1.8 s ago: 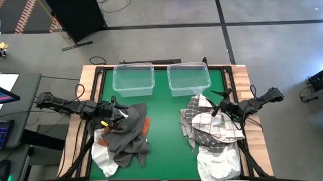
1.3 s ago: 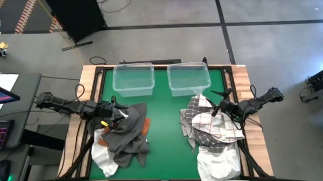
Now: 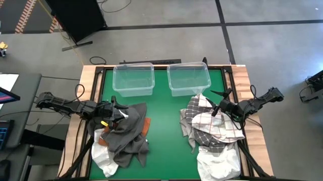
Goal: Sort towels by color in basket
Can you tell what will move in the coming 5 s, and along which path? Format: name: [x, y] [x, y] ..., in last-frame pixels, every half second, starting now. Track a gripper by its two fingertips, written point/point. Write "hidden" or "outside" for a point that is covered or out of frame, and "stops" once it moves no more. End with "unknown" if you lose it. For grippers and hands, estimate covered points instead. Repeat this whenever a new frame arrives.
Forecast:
dark gray towel: [128, 136] [128, 136] [128, 136] [128, 136] [128, 136] [128, 136] [128, 136] [128, 136] [128, 136] [128, 136] [135, 135]
robot's right gripper: [206, 98]/[210, 90] [206, 98]/[210, 90] [206, 96]/[211, 89] [204, 99]/[206, 94] [224, 97]/[223, 87] [192, 108]/[191, 96] [164, 124]/[162, 114] [147, 128]/[145, 118] [135, 124]/[134, 115] [131, 125]/[130, 119] [138, 122]/[137, 122]

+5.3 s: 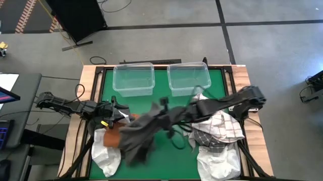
dark gray towel: [140, 134] [155, 127] [154, 143] [153, 144] [152, 144] [153, 144] [158, 142] [163, 140] [173, 125] [181, 99] [193, 74]
rust orange towel: [119, 136] [129, 136] [130, 142] [130, 142] [130, 142] [131, 143] [136, 142] [143, 140] [148, 137] [153, 139] [154, 139]
robot's right gripper: [152, 118]/[152, 118] [169, 114]/[169, 114] [164, 134]/[162, 131] [159, 145]/[154, 133] [159, 147]/[154, 136] [159, 143]/[158, 141] [167, 135]/[167, 133] [169, 135]/[168, 133] [172, 125]/[171, 123] [179, 100]/[180, 98] [193, 70]/[194, 69]

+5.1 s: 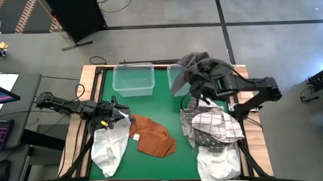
dark gray towel: [196, 69] [193, 72] [192, 77] [192, 79] stops
rust orange towel: [154, 139] [154, 139] [154, 139] [154, 139] [154, 139] [154, 139] [154, 139] [154, 139] [154, 139] [155, 136] [162, 115]
robot's right gripper: [196, 67]/[197, 65] [195, 64]/[196, 63] [188, 70]/[189, 68] [184, 76]/[187, 73] [185, 74]/[190, 67] [175, 124]/[172, 114] [168, 148]/[164, 140] [159, 145]/[155, 135] [161, 145]/[157, 137] [163, 139]/[162, 138] [167, 117]/[167, 116]

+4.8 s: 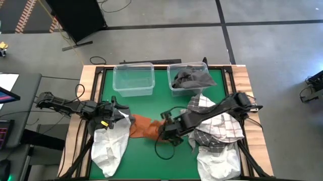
rust orange towel: [157, 131] [171, 91] [182, 67] [184, 73] [185, 79] stops
robot's left gripper: [129, 109]/[128, 116] [129, 109]/[128, 116] [129, 109]/[128, 116] [129, 109]/[128, 116] [129, 109]/[128, 116] [129, 109]/[128, 116] [129, 109]/[128, 116] [127, 102]/[128, 109] [128, 106]/[128, 113] [126, 123]/[125, 129] [127, 121]/[126, 128]
robot's right gripper: [165, 130]/[164, 129] [176, 91]/[176, 89] [189, 69]/[190, 68] [186, 76]/[187, 75] [184, 85]/[185, 84] [184, 84]/[185, 82] [187, 83]/[188, 81] [188, 81]/[191, 75] [188, 81]/[191, 77] [188, 83]/[190, 81] [191, 76]/[193, 74]

